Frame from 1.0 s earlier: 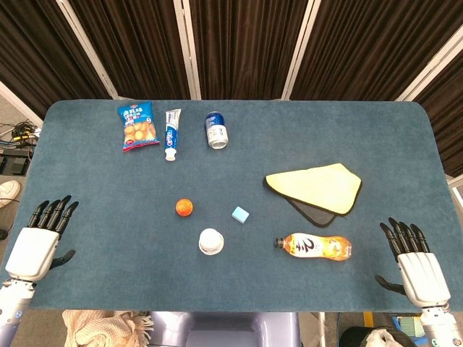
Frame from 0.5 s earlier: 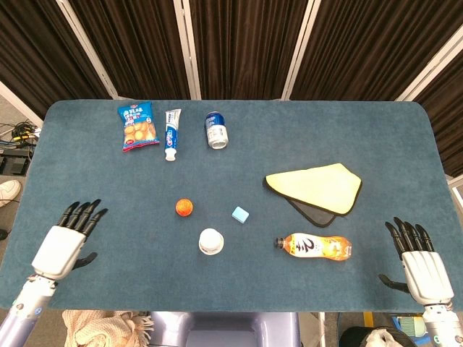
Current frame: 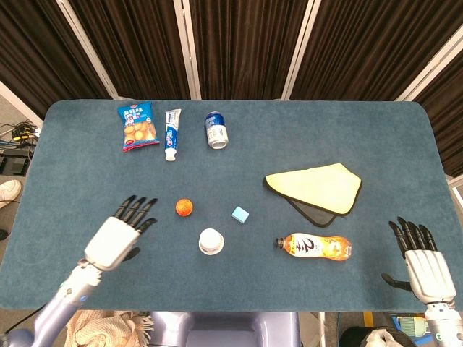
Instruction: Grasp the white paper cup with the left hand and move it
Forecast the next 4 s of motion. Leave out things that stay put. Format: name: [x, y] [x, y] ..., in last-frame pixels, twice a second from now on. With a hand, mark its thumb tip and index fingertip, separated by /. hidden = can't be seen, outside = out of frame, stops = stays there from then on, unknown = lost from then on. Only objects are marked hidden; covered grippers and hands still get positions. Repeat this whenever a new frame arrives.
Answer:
white paper cup: [211, 241] [211, 241] [211, 241] [212, 241] [218, 239] [230, 213] [240, 215] stops
left robot hand: [140, 249]/[156, 220] [192, 254]/[211, 229] [208, 249]/[225, 226] [213, 247]/[226, 228] [216, 243]/[230, 224] [227, 218]/[239, 198] [239, 219]/[252, 200] [238, 214]/[251, 190] [227, 225]/[245, 202]
right robot hand: [382, 275]/[389, 222] [389, 274]/[399, 220] [397, 273]/[411, 220] [399, 274]/[413, 220] stops

